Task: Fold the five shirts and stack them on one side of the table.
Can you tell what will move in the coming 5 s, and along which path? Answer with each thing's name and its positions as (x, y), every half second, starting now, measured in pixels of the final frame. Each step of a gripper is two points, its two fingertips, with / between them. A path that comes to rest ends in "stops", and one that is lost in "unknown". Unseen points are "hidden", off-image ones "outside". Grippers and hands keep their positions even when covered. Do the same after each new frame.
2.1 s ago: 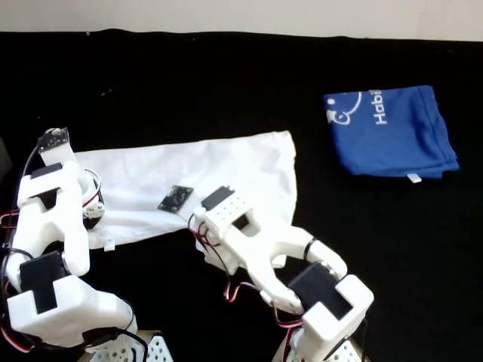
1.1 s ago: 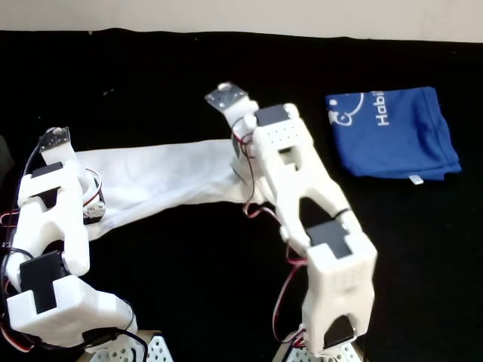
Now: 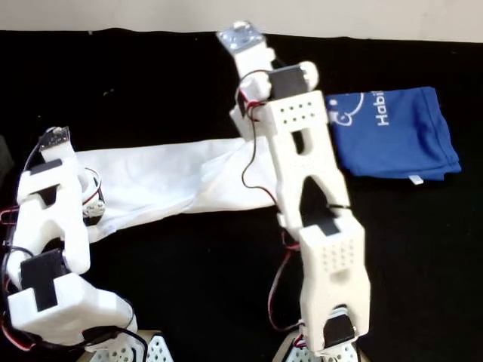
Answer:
white shirt: (172, 183) (172, 183) (172, 183) (151, 180) (138, 179) (154, 179) (178, 178) (179, 180) (182, 177) (187, 174) (193, 173)
left gripper: (93, 225)/(86, 224) (67, 196)/(51, 207) (78, 197)/(60, 209) (56, 186)/(46, 192) (41, 178)/(37, 180) (77, 166)/(71, 167) (143, 167)/(137, 166) (152, 168)/(146, 167) (152, 151)/(145, 150) (165, 142)/(158, 141) (182, 137)/(174, 136)
right gripper: (257, 146)/(274, 140) (281, 172)/(300, 166) (312, 230)/(331, 225) (330, 239)/(346, 236) (340, 249)/(353, 247) (335, 261)/(346, 260) (334, 265)/(344, 264) stops

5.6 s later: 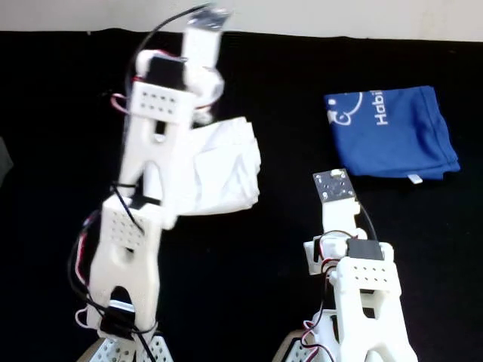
left gripper: (202, 130)/(193, 129) (213, 169)/(207, 167) (220, 176)/(214, 174) (189, 172)/(183, 170) (193, 171)/(187, 169) (198, 170)/(191, 167) (248, 194)/(242, 190) (238, 178)/(232, 175) (230, 190)/(224, 187) (232, 200)/(226, 196) (196, 183)/(189, 180)
right gripper: (334, 265)/(344, 265) (334, 265)/(344, 265) (334, 265)/(344, 265) (334, 265)/(344, 265) (334, 265)/(344, 265) (334, 265)/(344, 265) (334, 265)/(344, 265) (343, 264)/(353, 263) (350, 259)/(360, 260) (351, 257)/(361, 258) (338, 234)/(347, 235)

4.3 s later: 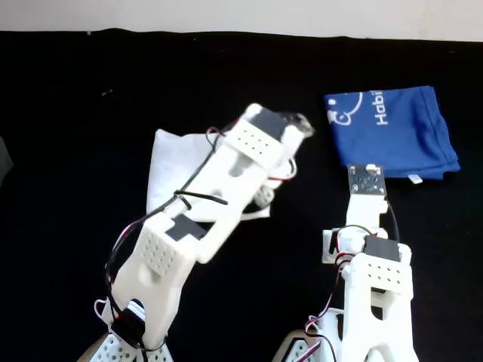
left gripper: (246, 213)/(240, 209) (212, 180)/(205, 176) (171, 187)/(165, 184) (131, 193)/(124, 192) (154, 213)/(146, 209) (153, 209)/(145, 206) (149, 185)/(141, 183) (150, 152)/(144, 151) (153, 149)/(147, 148) (140, 155)/(134, 155) (97, 171)/(91, 172)
right gripper: (350, 259)/(360, 260) (352, 253)/(362, 254) (315, 206)/(325, 205) (278, 158)/(287, 156) (255, 149)/(264, 147) (260, 141)/(269, 139) (274, 133)/(283, 131) (277, 154)/(287, 152) (259, 209)/(267, 206) (263, 216)/(273, 212) (254, 195)/(270, 191)

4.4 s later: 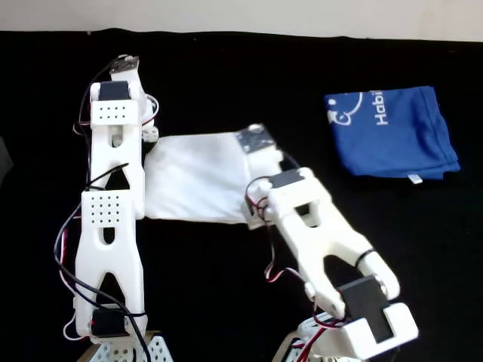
white shirt: (202, 178) (202, 178) (202, 178) (202, 178) (202, 177) (261, 159) (321, 140) (367, 127) (385, 125) (392, 129) (395, 131)
left gripper: (149, 152)/(143, 152) (106, 168)/(100, 169) (63, 184)/(56, 186) (59, 210)/(53, 213) (81, 242)/(75, 245) stops
right gripper: (265, 220)/(274, 216) (256, 199)/(270, 195) (247, 177)/(267, 174) (239, 170)/(258, 166) (232, 172)/(244, 167) (289, 154)/(300, 151) (346, 136)/(355, 134) (392, 127)/(400, 126) (415, 128)/(423, 127) (424, 132)/(432, 130) (428, 134)/(437, 132)

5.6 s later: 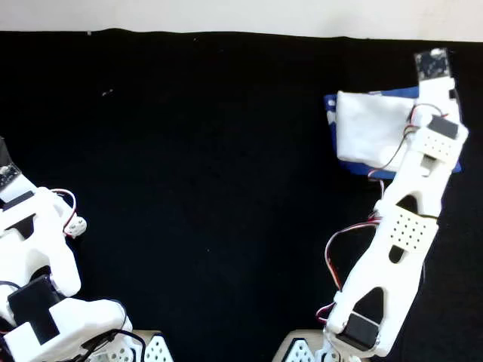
left gripper: (82, 244)/(77, 247) (82, 244)/(77, 247) (82, 244)/(77, 247) (82, 244)/(77, 247) (82, 244)/(77, 247) (82, 244)/(77, 247) (82, 244)/(77, 247) (47, 225)/(41, 230) outside outside outside
right gripper: (420, 146)/(432, 146) (423, 132)/(437, 131) (408, 119)/(423, 118) (410, 124)/(426, 125) (352, 186)/(366, 186) (319, 255)/(331, 253) (318, 263)/(329, 261) stops

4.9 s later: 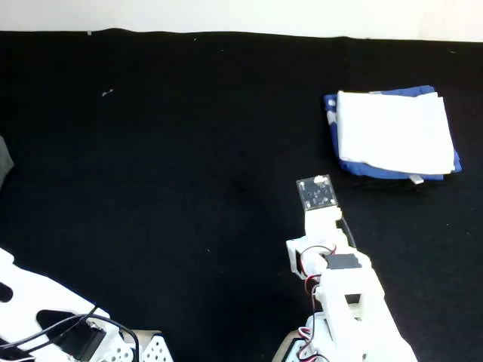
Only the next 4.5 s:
red shirt: hidden hidden hidden (26, 215) (34, 205) (36, 202) (36, 203) (39, 197) (43, 189) (43, 189)
left gripper: outside outside outside (94, 92)/(82, 97) (46, 99)/(32, 104) outside outside outside (59, 190)/(44, 202) (42, 225)/(29, 238)

